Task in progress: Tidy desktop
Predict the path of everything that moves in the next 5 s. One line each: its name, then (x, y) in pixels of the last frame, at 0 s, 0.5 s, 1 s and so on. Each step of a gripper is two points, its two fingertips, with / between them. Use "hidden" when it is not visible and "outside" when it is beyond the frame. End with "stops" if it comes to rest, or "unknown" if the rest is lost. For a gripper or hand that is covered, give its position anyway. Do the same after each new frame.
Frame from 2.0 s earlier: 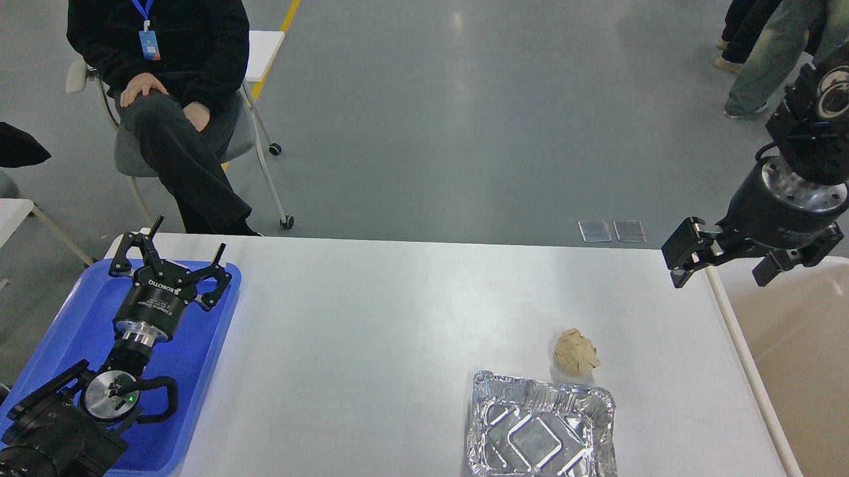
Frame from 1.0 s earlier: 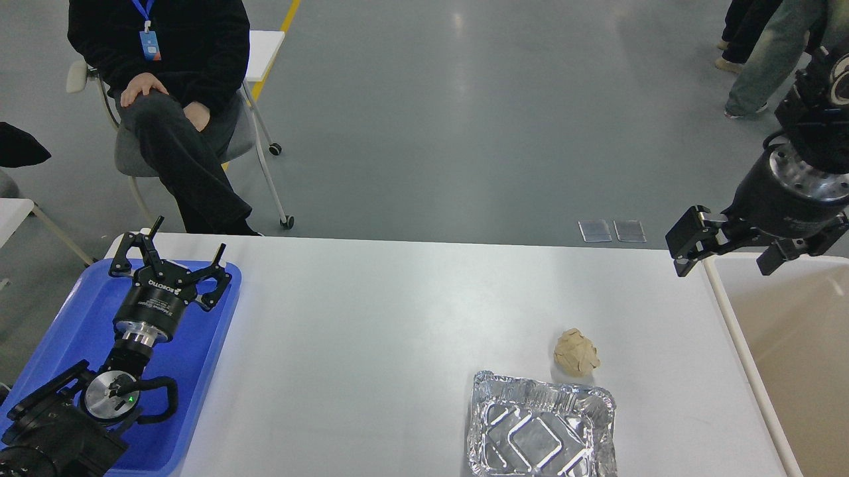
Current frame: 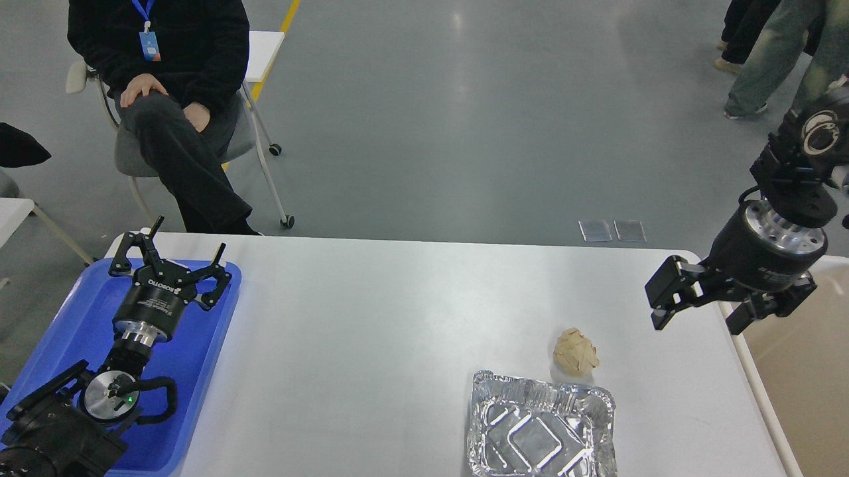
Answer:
aluminum foil tray: (541, 431) (541, 431) (541, 431) (541, 431) (541, 431) (541, 431) (542, 430) (547, 420) (575, 399) (588, 372) (633, 314)
robot's right gripper: (650, 305)/(716, 314) (635, 371)/(700, 381) (600, 412)/(658, 418) (576, 411)/(630, 427) (580, 427)/(628, 444) (582, 438)/(595, 443) (592, 447)/(592, 447) (597, 440)/(597, 440) (626, 414)/(626, 414) (639, 377)/(639, 377) (697, 317)/(697, 317)

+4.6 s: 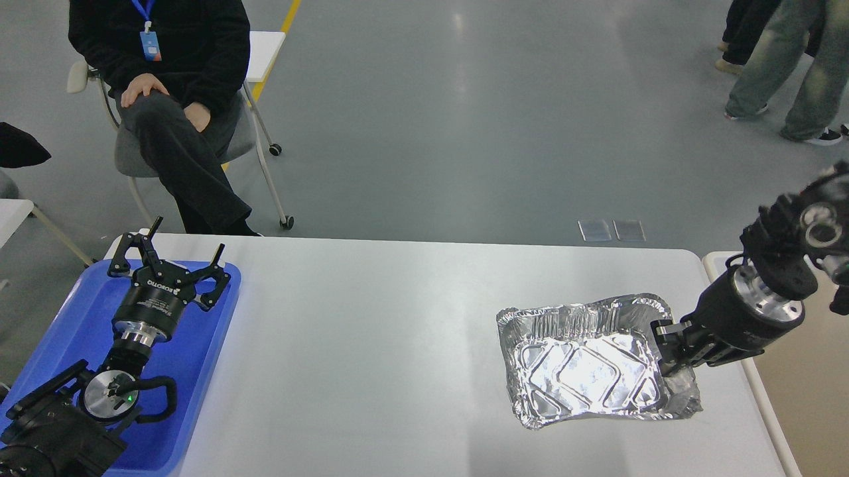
aluminum foil tray: (597, 360) (645, 298) (697, 247) (764, 248) (815, 266) (836, 292) (848, 315) (848, 346) (848, 364) hidden hidden
robot's right gripper: (651, 361)/(651, 361) (711, 297)/(711, 297) (755, 237)/(755, 237) (848, 251)/(848, 251) outside outside outside outside outside outside outside

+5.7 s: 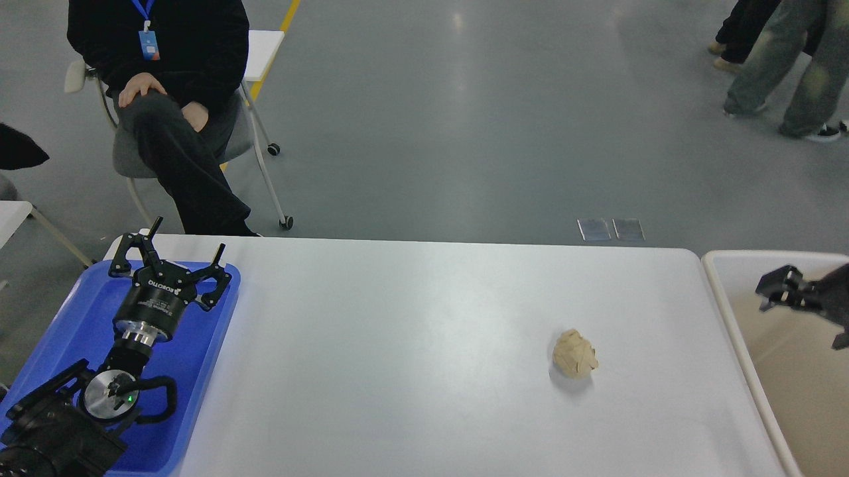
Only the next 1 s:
robot's right gripper: (767, 296)/(828, 333) (686, 277)/(757, 289) (643, 274)/(716, 279)

